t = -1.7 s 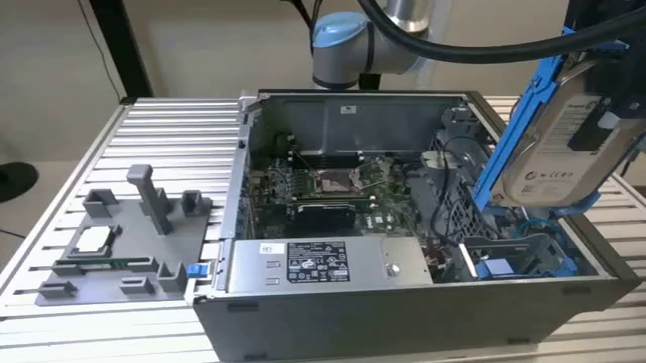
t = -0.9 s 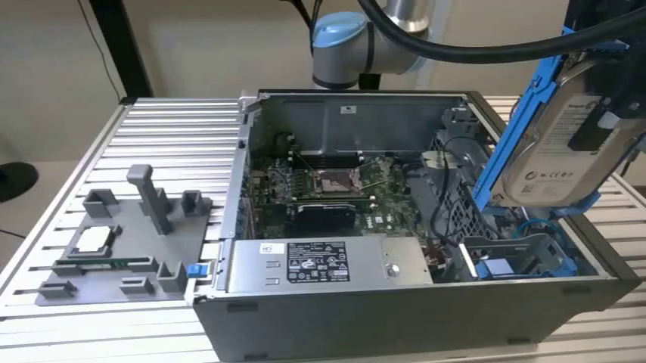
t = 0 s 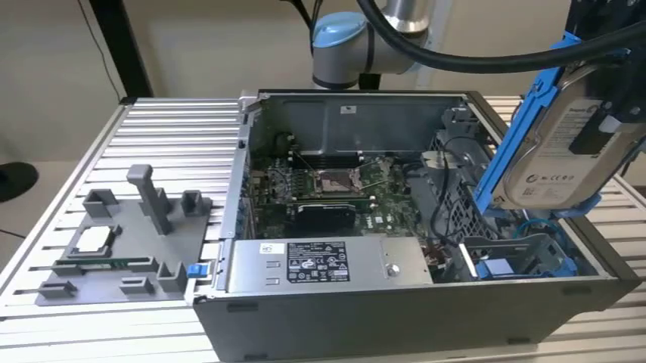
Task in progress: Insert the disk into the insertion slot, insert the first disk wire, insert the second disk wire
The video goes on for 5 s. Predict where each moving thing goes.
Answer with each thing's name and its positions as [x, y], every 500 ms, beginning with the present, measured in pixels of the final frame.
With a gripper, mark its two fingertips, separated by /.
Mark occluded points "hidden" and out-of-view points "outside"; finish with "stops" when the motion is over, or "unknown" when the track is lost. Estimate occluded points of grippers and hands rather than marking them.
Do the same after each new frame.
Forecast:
hard disk in blue caddy: [575, 135] [579, 140] [582, 143] [584, 145] [585, 147] [587, 149] [588, 151] [587, 152] stops
gripper: [572, 141]/[572, 141] [577, 145]/[577, 145] [582, 148]/[582, 148] [584, 150]/[584, 150] [585, 150]/[585, 150] [585, 151]/[585, 151] [584, 152]/[584, 152] [583, 153]/[583, 153] stops

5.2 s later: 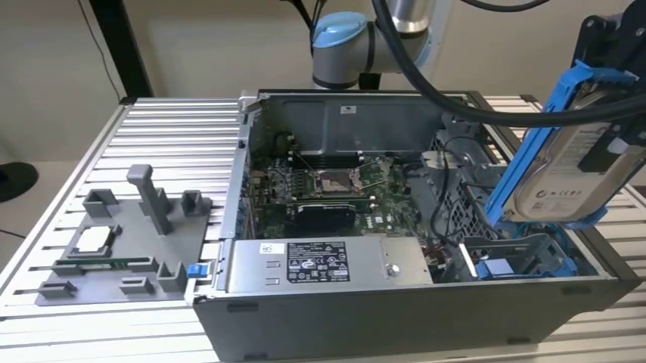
hard disk in blue caddy: [584, 156] [583, 158] [581, 160] [577, 163] [573, 168] [570, 171] [570, 172] [570, 173] [567, 176] [564, 181] [561, 186]
gripper: [580, 157]/[580, 157] [579, 158]/[579, 158] [577, 161]/[577, 161] [574, 165]/[574, 165] [569, 167]/[569, 167] [566, 172]/[566, 172] [566, 172]/[566, 172] [565, 173]/[565, 173] [563, 177]/[563, 177] [561, 181]/[561, 181] [557, 185]/[557, 185]

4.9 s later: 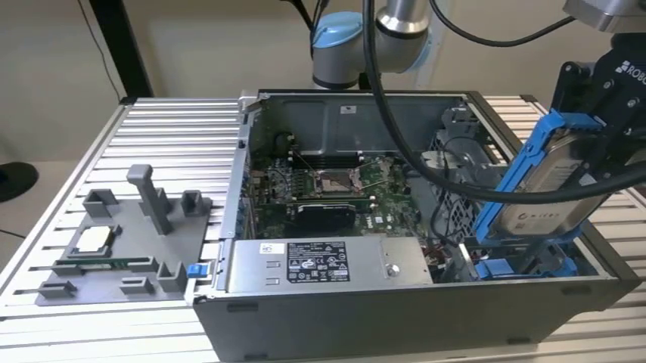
hard disk in blue caddy: [561, 185] [559, 190] [556, 195] [552, 200] [549, 206] [545, 210] [541, 215] [538, 219] [534, 223] [528, 230] [520, 242]
gripper: [558, 184]/[558, 184] [557, 189]/[557, 189] [553, 194]/[553, 194] [549, 199]/[549, 199] [546, 204]/[546, 204] [542, 209]/[542, 209] [538, 215]/[538, 215] [533, 220]/[533, 220] [531, 223]/[531, 223] [531, 224]/[531, 224] [518, 187]/[561, 251]

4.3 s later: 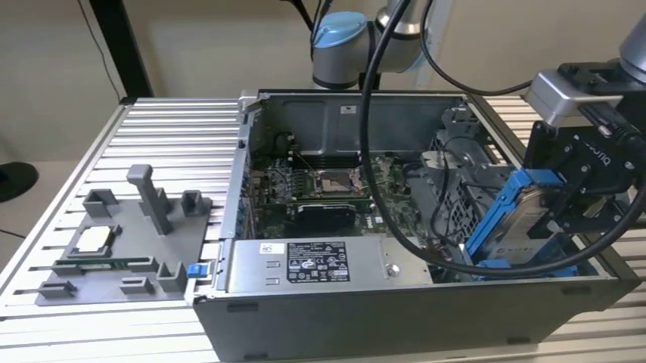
hard disk in blue caddy: [532, 226] [523, 237] [514, 249] [505, 261] [497, 272] stops
gripper: [531, 223]/[531, 223] [531, 224]/[531, 224] [518, 187]/[561, 251] [520, 185]/[563, 248] [525, 176]/[571, 240] [530, 168]/[578, 232] [531, 167]/[579, 231] [531, 166]/[579, 230] [530, 165]/[577, 228] [520, 164]/[565, 227] [513, 163]/[557, 224]

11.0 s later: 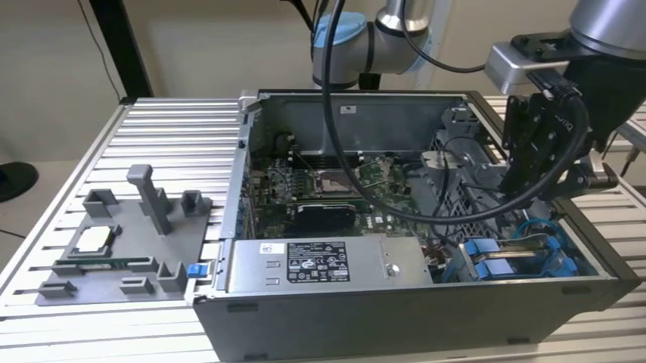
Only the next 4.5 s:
gripper: [500, 163]/[539, 219] [499, 163]/[537, 219] [511, 197]/[511, 197] [510, 198]/[510, 198] [510, 198]/[510, 198] [511, 198]/[511, 198] [516, 199]/[516, 199] [523, 199]/[523, 199] stops

